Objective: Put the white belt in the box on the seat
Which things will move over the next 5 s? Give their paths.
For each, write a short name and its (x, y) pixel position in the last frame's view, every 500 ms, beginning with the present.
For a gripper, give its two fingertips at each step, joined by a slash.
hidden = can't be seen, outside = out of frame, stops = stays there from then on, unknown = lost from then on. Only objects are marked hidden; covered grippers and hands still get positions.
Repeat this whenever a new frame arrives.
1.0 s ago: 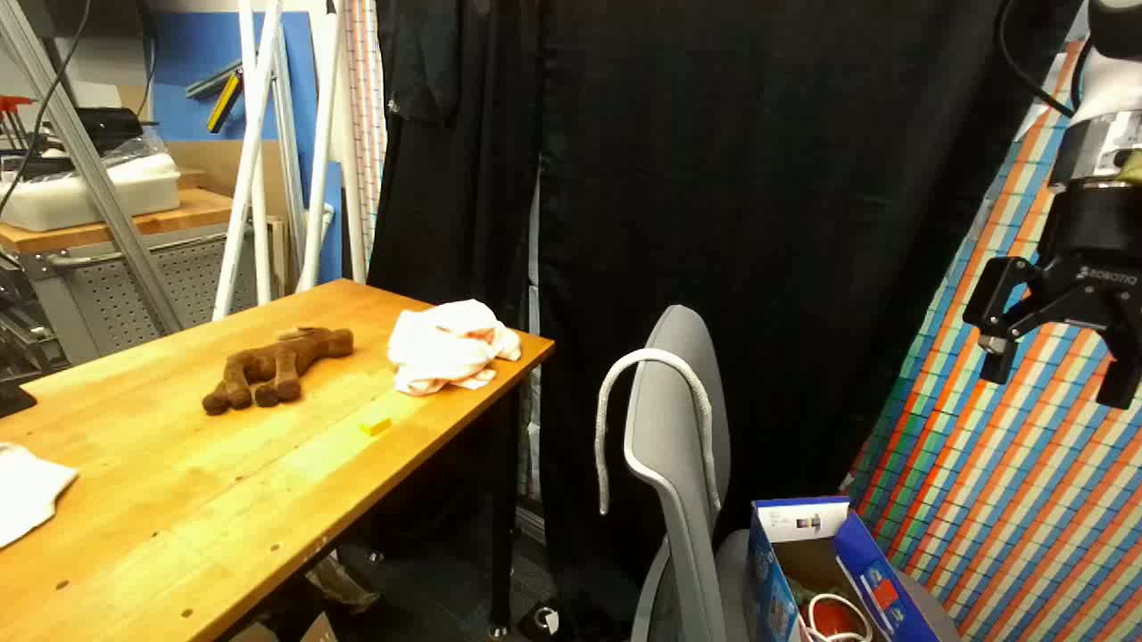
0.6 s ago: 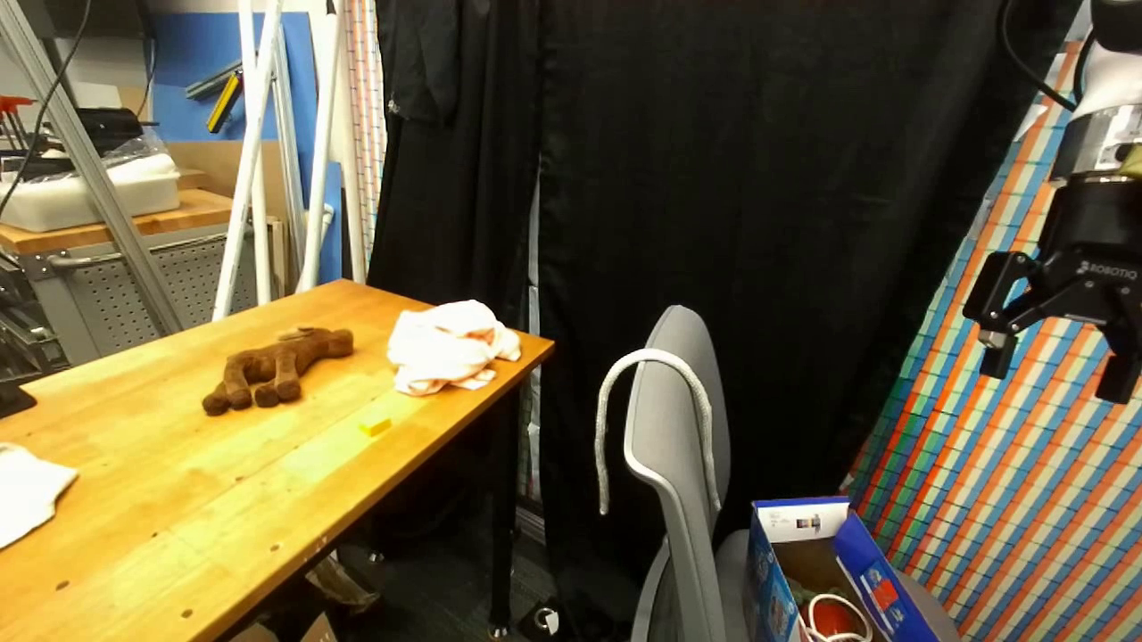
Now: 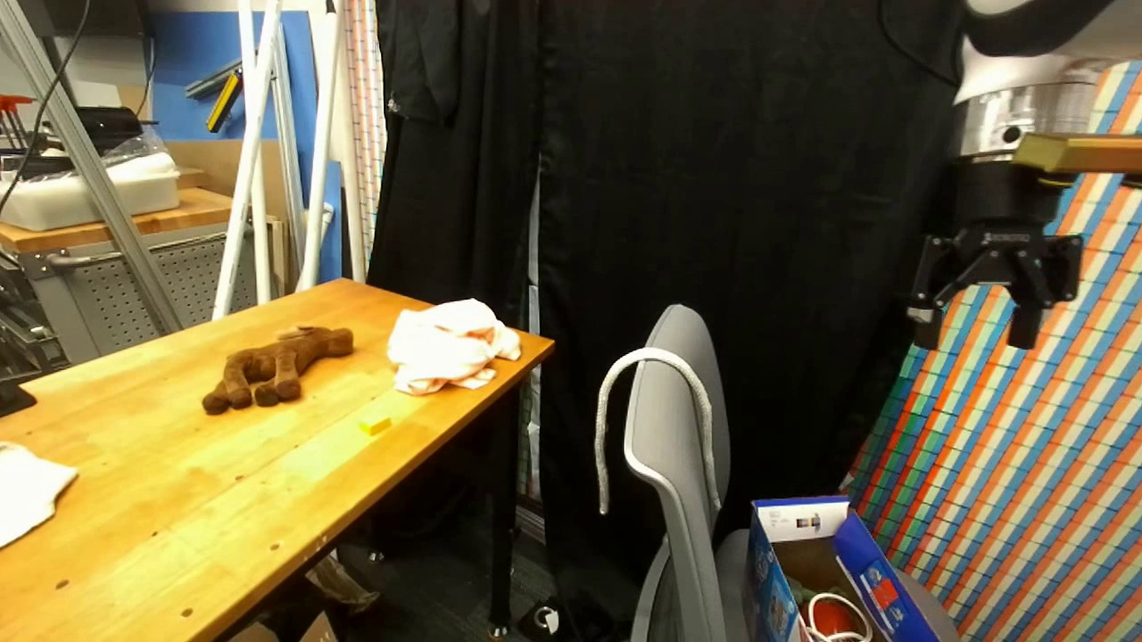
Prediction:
white rope belt: (657, 410) (657, 410) (657, 410) (657, 410) (657, 410) (656, 408) (658, 399) (666, 380) (765, 335) (859, 341) (831, 373)
gripper: (1019, 349)/(931, 349) (841, 316)/(786, 335) (750, 312)/(718, 337) (713, 335)/(702, 361) (679, 339)/(678, 364) (674, 352)/(671, 378) (673, 355)/(671, 367) (679, 348)/(678, 352) (778, 263)/(775, 267) (942, 324)/(936, 328) (873, 355)/(866, 357)

